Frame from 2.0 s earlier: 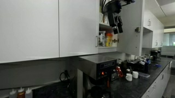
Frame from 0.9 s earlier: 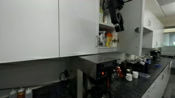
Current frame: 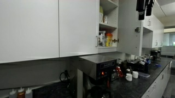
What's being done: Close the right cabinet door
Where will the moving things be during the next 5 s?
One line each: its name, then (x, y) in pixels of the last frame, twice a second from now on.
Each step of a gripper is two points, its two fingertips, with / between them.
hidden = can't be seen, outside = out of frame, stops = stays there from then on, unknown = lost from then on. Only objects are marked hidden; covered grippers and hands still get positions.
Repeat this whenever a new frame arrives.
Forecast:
gripper: (147, 16)/(141, 20) (161, 11)/(152, 15) (166, 12)/(156, 16) (159, 14)/(149, 18) (156, 15)/(146, 18) (155, 16)/(145, 19) (154, 16)/(145, 19) (153, 14)/(143, 17) (151, 15)/(141, 17) (146, 18)/(137, 19) (142, 20)/(134, 20)

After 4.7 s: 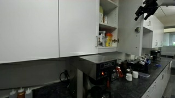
white cabinet door: (130, 27) (129, 27) (126, 27) (124, 27) (122, 27) (118, 27) (115, 27) (113, 26) (112, 26) (110, 26) (109, 26)
gripper: (144, 19)/(136, 20) (140, 20)/(133, 21) (135, 22)/(128, 23) (129, 25)/(123, 26) (124, 26)/(119, 27) (120, 26)/(115, 27) (116, 24)/(111, 25) (113, 25)/(109, 26) (111, 25)/(107, 26) (108, 27)/(103, 28) (107, 27)/(103, 28)

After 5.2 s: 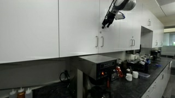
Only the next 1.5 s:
gripper: (107, 27)/(103, 28) (111, 29)/(106, 31) (120, 27)/(116, 28) (133, 27)/(129, 27)

